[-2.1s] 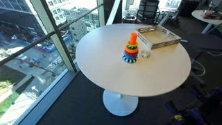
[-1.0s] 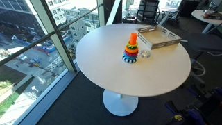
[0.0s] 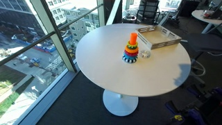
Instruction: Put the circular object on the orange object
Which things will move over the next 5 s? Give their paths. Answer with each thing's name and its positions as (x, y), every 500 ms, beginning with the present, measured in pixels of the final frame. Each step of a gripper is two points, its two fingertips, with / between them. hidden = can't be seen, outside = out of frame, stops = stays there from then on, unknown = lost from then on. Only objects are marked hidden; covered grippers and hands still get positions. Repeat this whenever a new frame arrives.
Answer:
gripper: (217, 15)/(214, 18) (204, 16)/(198, 19) (190, 24)/(181, 27) (185, 30)/(176, 33) (184, 31)/(175, 34) (177, 36)/(167, 39) (168, 40)/(158, 44) (163, 44)/(153, 48) (159, 48)/(150, 52) (155, 50)/(146, 53) (152, 50)/(143, 53)

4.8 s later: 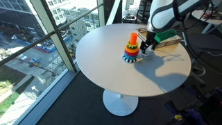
clear plastic ring: (145, 54) (145, 54) (145, 54) (145, 54) (145, 54) (147, 51) (148, 47) (151, 41) (152, 35) (149, 31) (147, 28)
gripper: (153, 50)/(144, 53) (151, 50)/(142, 53) (151, 50)/(142, 54) (150, 50)/(141, 54) (150, 51)/(141, 54) (150, 52)/(141, 55) (151, 48)/(142, 51) (155, 41)/(145, 43) (158, 33)/(147, 34) (154, 28)/(143, 28) (151, 27)/(140, 28)

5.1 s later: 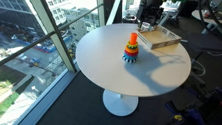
clear plastic ring: (146, 27) (145, 28) (142, 31) (139, 31) (137, 32) (137, 33) (138, 34) (137, 34) (136, 35) (134, 39) (134, 41)
gripper: (151, 27)/(140, 28) (150, 28)/(139, 29) (146, 31)/(136, 33) (144, 30)/(133, 32) (142, 30)/(131, 32) (141, 32)/(130, 35) (141, 34)/(131, 37) (142, 33)/(131, 37) (140, 34)/(130, 37) (141, 34)/(130, 38) (143, 32)/(132, 36)

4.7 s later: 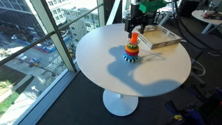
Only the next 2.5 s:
gripper: (142, 34)/(131, 38) (145, 29)/(133, 33) (151, 22)/(139, 26) (165, 18)/(151, 23) (185, 11)/(170, 17) outside/(187, 4)

